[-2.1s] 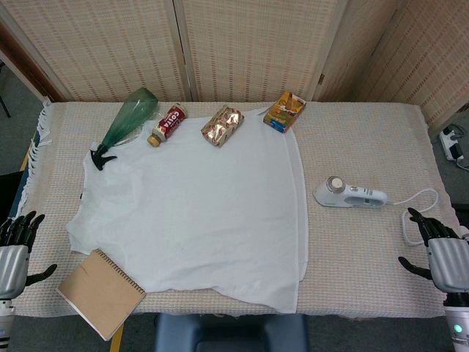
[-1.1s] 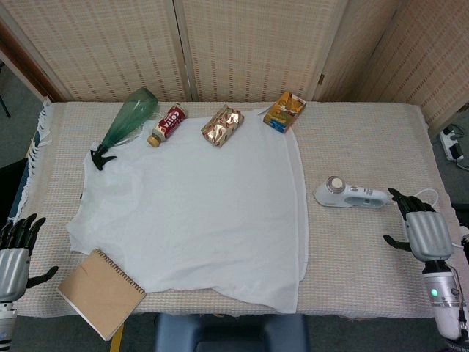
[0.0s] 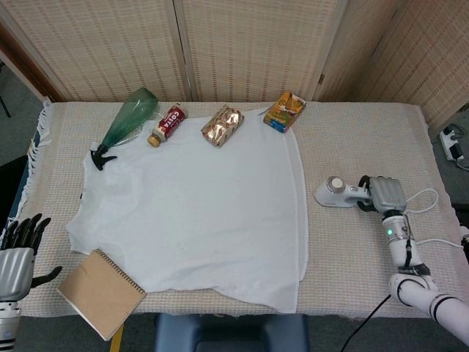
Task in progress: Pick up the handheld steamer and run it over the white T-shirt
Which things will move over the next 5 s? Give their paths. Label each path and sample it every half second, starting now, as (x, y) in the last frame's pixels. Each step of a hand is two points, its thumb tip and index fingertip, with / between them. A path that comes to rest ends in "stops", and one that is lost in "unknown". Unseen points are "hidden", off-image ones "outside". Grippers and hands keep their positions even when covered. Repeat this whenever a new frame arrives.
white handheld steamer: (347, 194) (346, 197) (341, 197) (324, 192) (286, 194) (261, 207) (260, 206) (280, 194) (258, 208) (246, 228) (261, 250)
left robot hand: (62, 267)/(51, 219) (65, 264)/(56, 216) (79, 254)/(75, 212) (128, 227)/(140, 205) (173, 233)/(182, 211) (174, 243)/(182, 218) stops
right robot hand: (358, 202)/(360, 185) (352, 203)/(355, 188) (346, 203)/(350, 188) (329, 197)/(332, 182) (290, 199)/(292, 183) (263, 210)/(264, 195) (262, 210)/(263, 196) (282, 199)/(282, 185) (260, 212)/(259, 198) (250, 232)/(247, 218) (267, 253)/(262, 239)

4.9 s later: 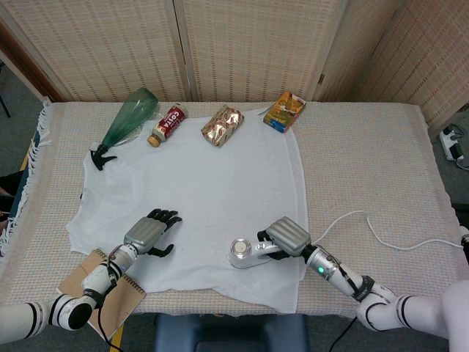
white handheld steamer: (259, 251) (269, 246) (255, 228) (259, 233) (280, 266) (278, 225) (268, 208) (279, 228) (289, 252) (259, 236) (281, 217)
right robot hand: (265, 254)/(260, 240) (276, 249)/(271, 234) (259, 231)/(256, 217) (264, 237)/(260, 223) (288, 269)/(283, 255) (284, 230)/(281, 216) (270, 213)/(269, 199) (283, 233)/(281, 219) (295, 257)/(292, 242) (265, 239)/(261, 225) (284, 221)/(284, 208)

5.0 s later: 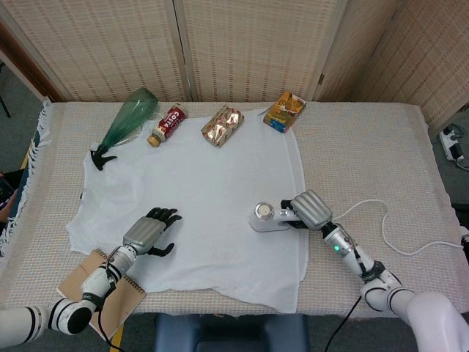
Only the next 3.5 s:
white handheld steamer: (281, 217) (291, 204) (261, 203) (274, 189) (310, 181) (340, 186) (345, 200) (347, 201)
left robot hand: (174, 243)/(182, 217) (174, 243)/(182, 216) (171, 241)/(179, 215) (170, 242)/(178, 215) (168, 236)/(175, 208) (160, 227)/(164, 197) (140, 223)/(136, 187) (106, 214)/(102, 176)
right robot hand: (284, 221)/(284, 208) (293, 210)/(294, 195) (263, 208)/(263, 194) (275, 193)/(278, 180) (312, 186)/(316, 173) (342, 192)/(346, 173) (351, 214)/(351, 174) (361, 216)/(362, 175)

